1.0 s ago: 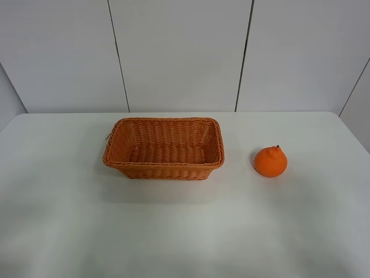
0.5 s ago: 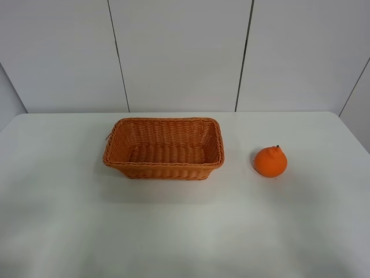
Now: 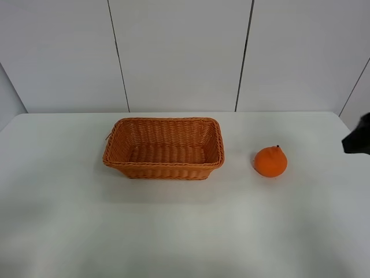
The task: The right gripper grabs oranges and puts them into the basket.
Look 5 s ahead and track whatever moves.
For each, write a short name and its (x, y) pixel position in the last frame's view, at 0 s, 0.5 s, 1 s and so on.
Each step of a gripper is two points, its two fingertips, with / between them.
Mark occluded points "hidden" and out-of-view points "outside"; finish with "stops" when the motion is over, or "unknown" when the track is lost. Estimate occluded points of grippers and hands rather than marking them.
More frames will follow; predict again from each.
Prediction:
orange: (271, 162) (271, 162) (271, 162) (271, 161) (273, 158) (263, 117) (207, 103) (172, 131) (175, 145) stops
black gripper: (346, 152)/(369, 152) (289, 142)/(323, 141) (267, 147)/(302, 145) (261, 159)/(290, 156) (269, 160)/(287, 153) (260, 119)/(274, 110) (204, 104)/(217, 95) (166, 133)/(183, 125) (165, 139)/(193, 129) (199, 115)/(233, 106) (275, 101)/(310, 101)

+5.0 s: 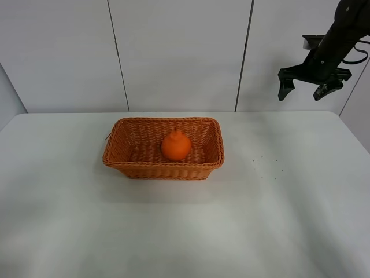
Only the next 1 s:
black gripper: (281, 100)/(316, 100) (293, 110)/(333, 110) (351, 213)/(369, 213)

